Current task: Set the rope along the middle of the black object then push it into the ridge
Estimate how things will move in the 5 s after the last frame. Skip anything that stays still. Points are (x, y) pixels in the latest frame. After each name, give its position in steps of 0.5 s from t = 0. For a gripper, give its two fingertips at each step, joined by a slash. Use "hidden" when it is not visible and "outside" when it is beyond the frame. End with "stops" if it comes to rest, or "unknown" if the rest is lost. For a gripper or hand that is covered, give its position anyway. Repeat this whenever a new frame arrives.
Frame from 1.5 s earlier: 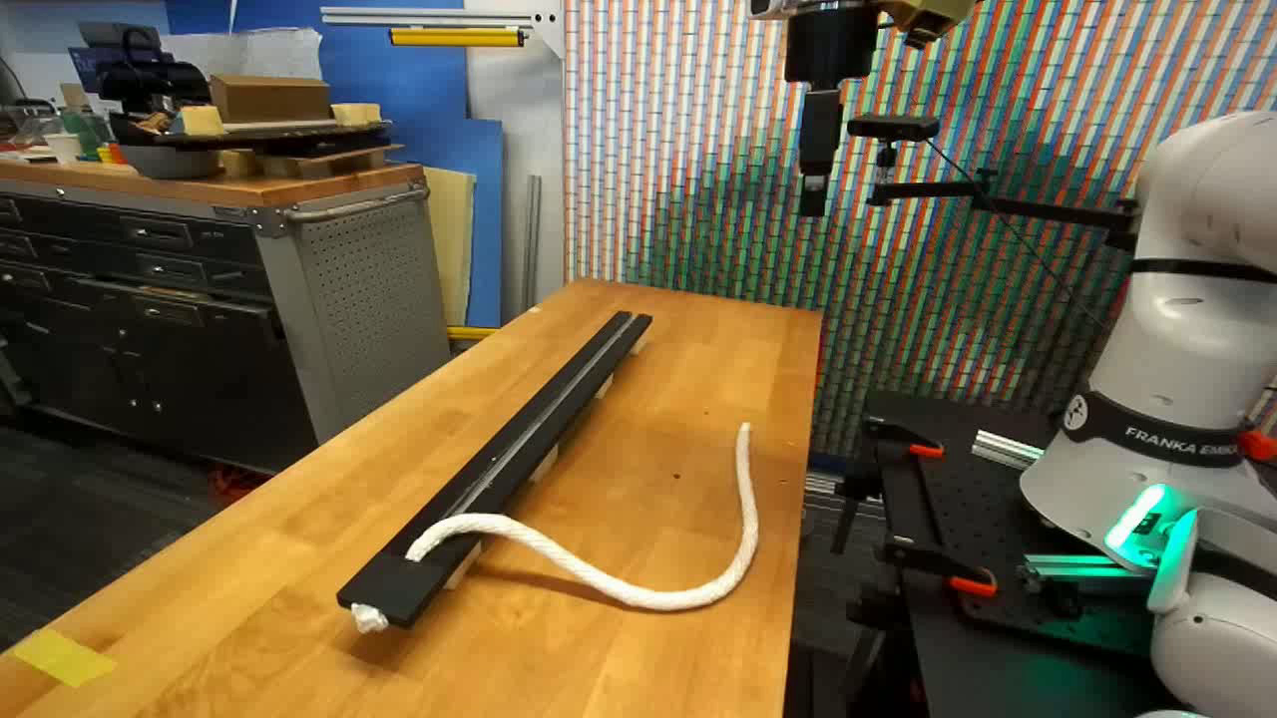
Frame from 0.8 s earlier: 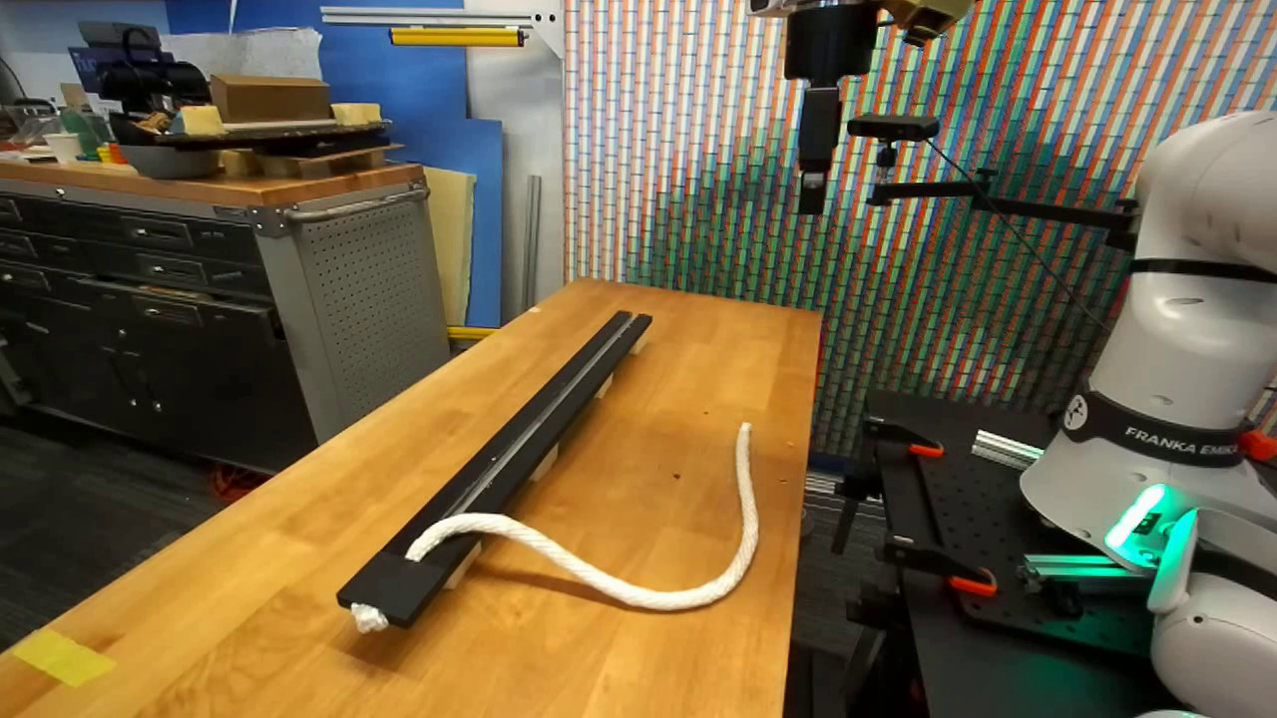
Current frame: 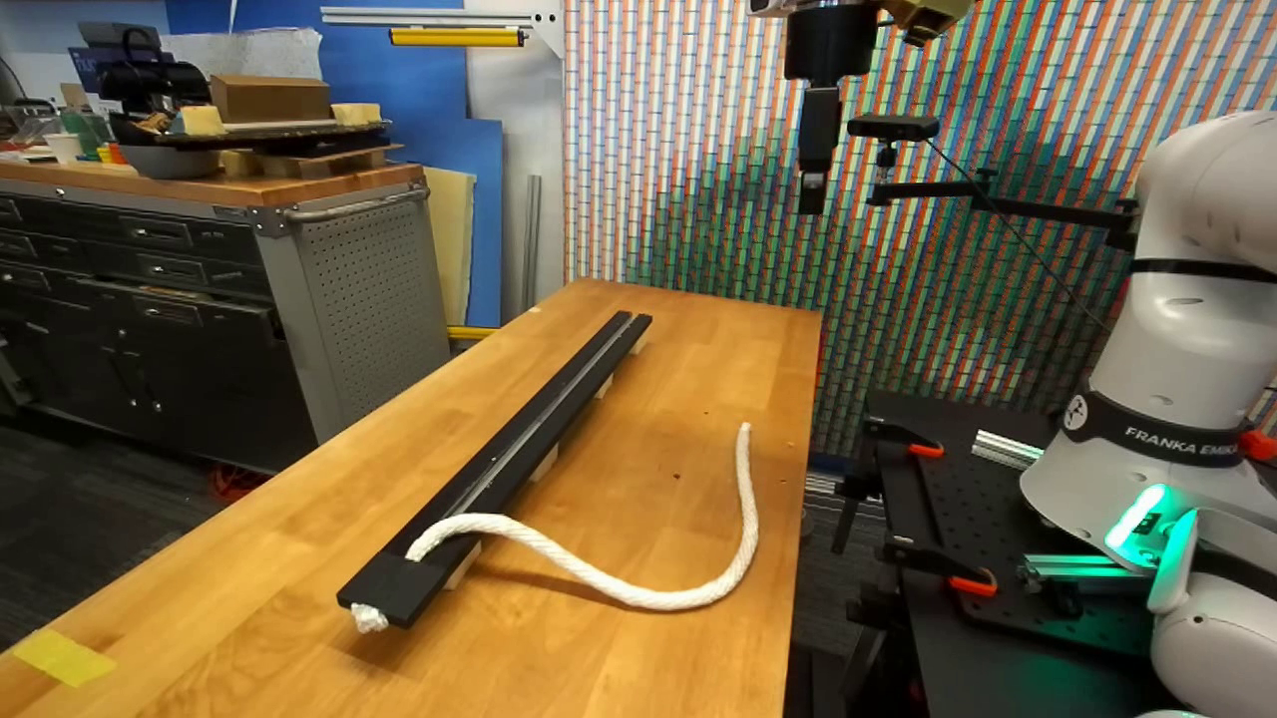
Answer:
gripper: (813, 198)/(810, 213) (814, 199)/(810, 214) (802, 200)/(778, 215) (805, 208)/(760, 222) (809, 237)/(749, 252) (798, 247)/(741, 265) (803, 280)/(735, 288) (777, 339)/(708, 331) (773, 385)/(706, 375) (771, 411)/(706, 403) (753, 421)/(690, 413)

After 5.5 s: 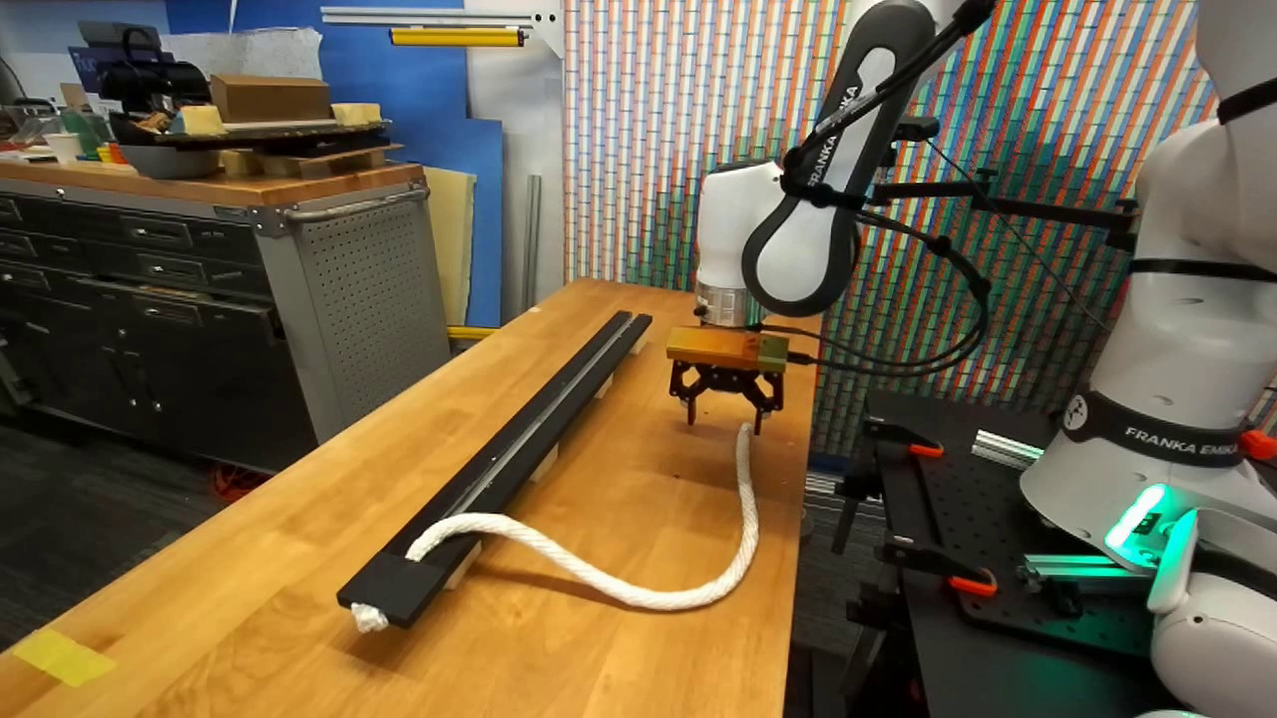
white rope: (607, 560) (607, 560) (605, 558) (600, 552) (595, 517) (576, 485) (558, 453) (540, 423) (525, 422) (511, 421) (503, 421)
gripper: (754, 431)/(694, 423) (744, 436)/(708, 429) (728, 434)/(721, 432) (722, 415)/(715, 414) (705, 346)/(698, 345) (675, 293)/(668, 292) (647, 232)/(640, 230) (627, 163)/(620, 160) (600, 151)/(593, 147) (576, 187)/(569, 183) (576, 179)/(570, 174)

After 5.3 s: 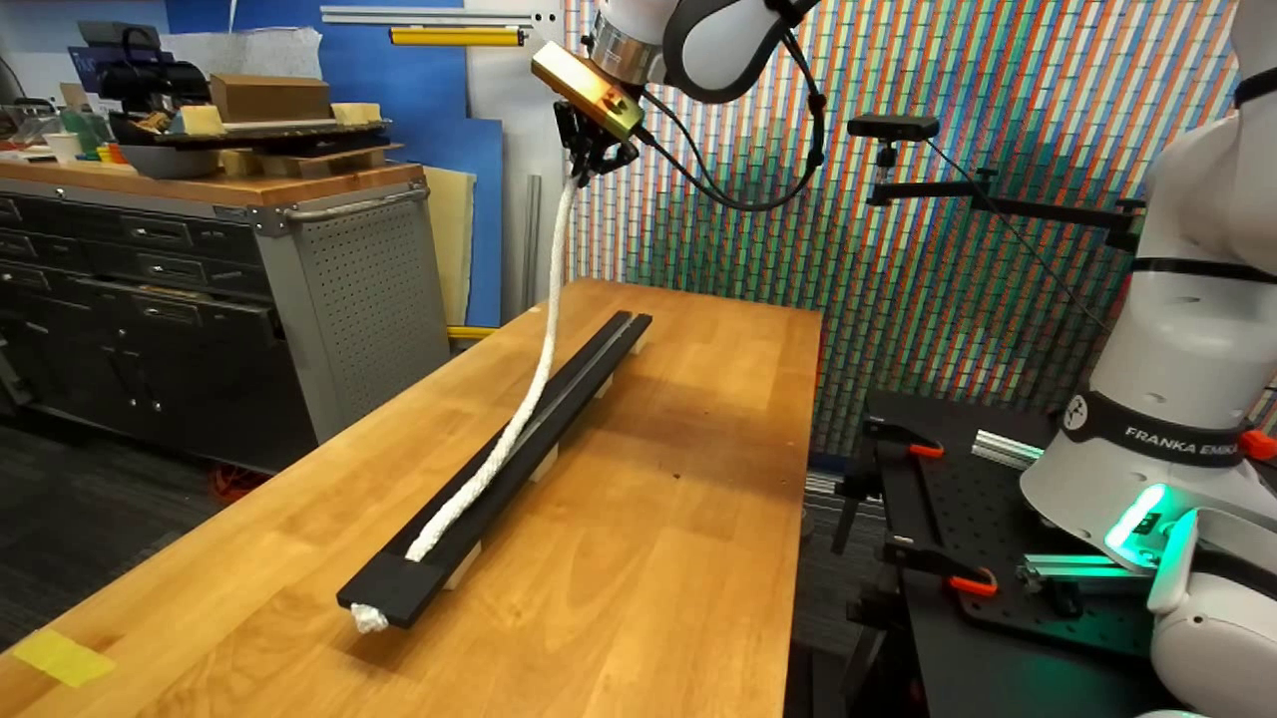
white rope: (499, 421) (505, 435) (508, 432) (512, 434) (517, 441) stops
gripper: (580, 185)/(575, 181) (590, 224)/(585, 220) (612, 229)/(607, 225) (632, 236)/(627, 233) (633, 266)/(628, 263) (633, 269)/(628, 266) (636, 277)/(631, 275) (634, 289)/(629, 287) stops

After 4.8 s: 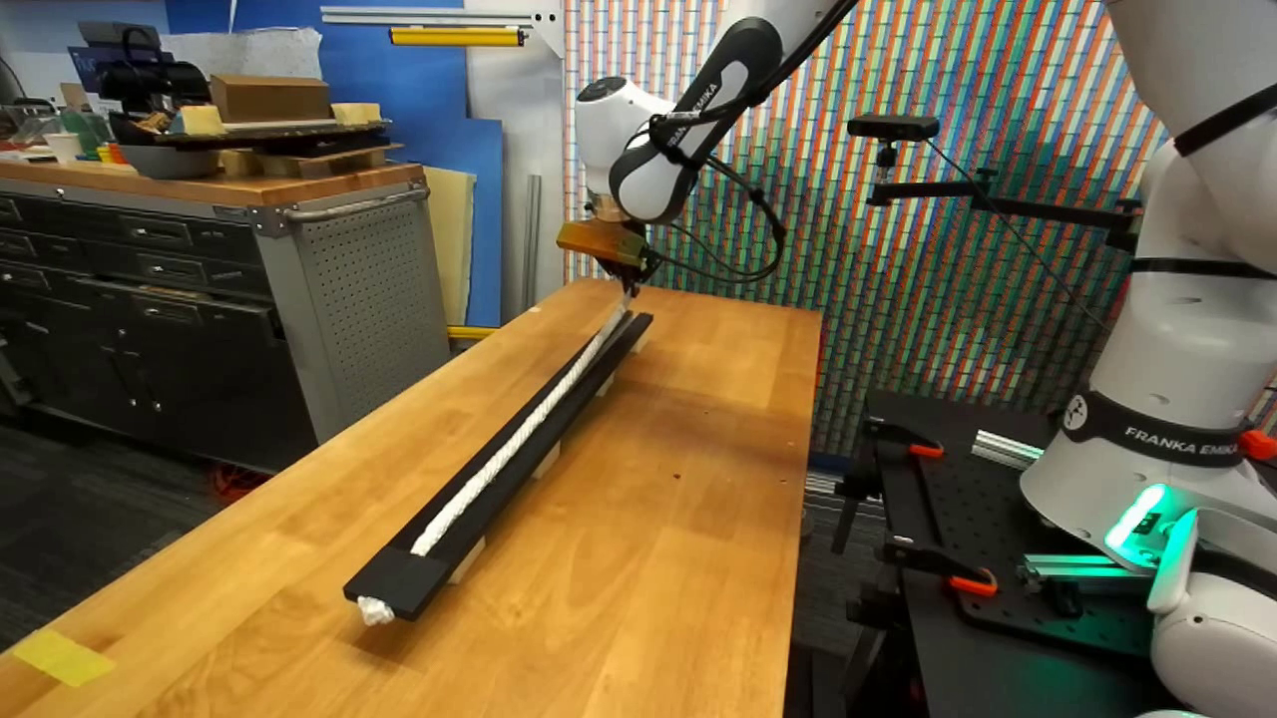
gripper: (635, 294)/(629, 293) (640, 305)/(635, 304) (642, 311)/(637, 310) (641, 312)/(636, 311) (642, 311)/(632, 309) (649, 309)/(615, 301) (622, 286)/(575, 277) (618, 271)/(558, 268) (604, 290)/(531, 295) (590, 331)/(508, 352) (639, 397)/(569, 449)

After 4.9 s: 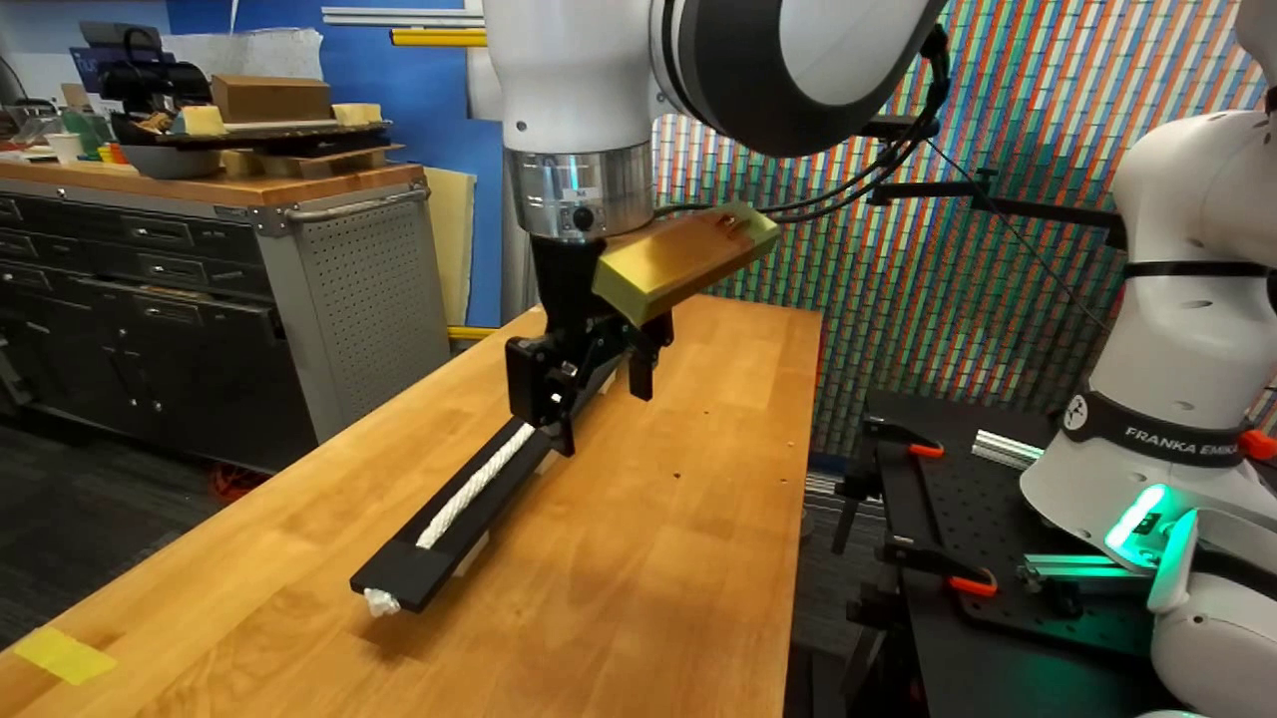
gripper: (637, 396)/(567, 447) (640, 396)/(571, 449) (612, 404)/(540, 461) (510, 464)/(421, 545) (436, 487)/(341, 563) (414, 489)/(340, 565) (394, 508)/(367, 535) (410, 520)/(409, 521) (433, 525)/(432, 526) (445, 524)/(444, 525) (441, 519)/(440, 520)

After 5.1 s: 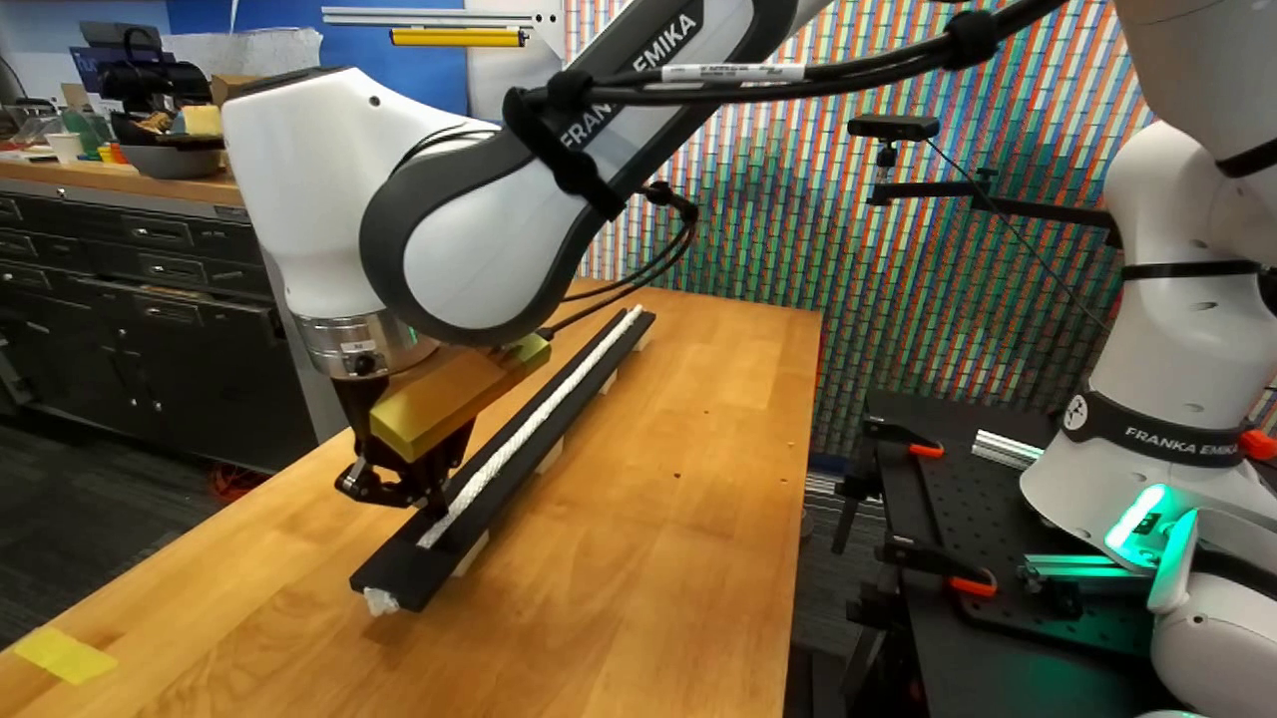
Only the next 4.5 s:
gripper: (437, 511)/(436, 512) (447, 481)/(446, 482) (469, 496)/(468, 497) (469, 501)/(468, 502) (443, 495)/(442, 495) (440, 487)/(439, 487) (457, 496)/(455, 497) (456, 494)/(455, 495) (454, 472)/(452, 473) (461, 463)/(459, 464)

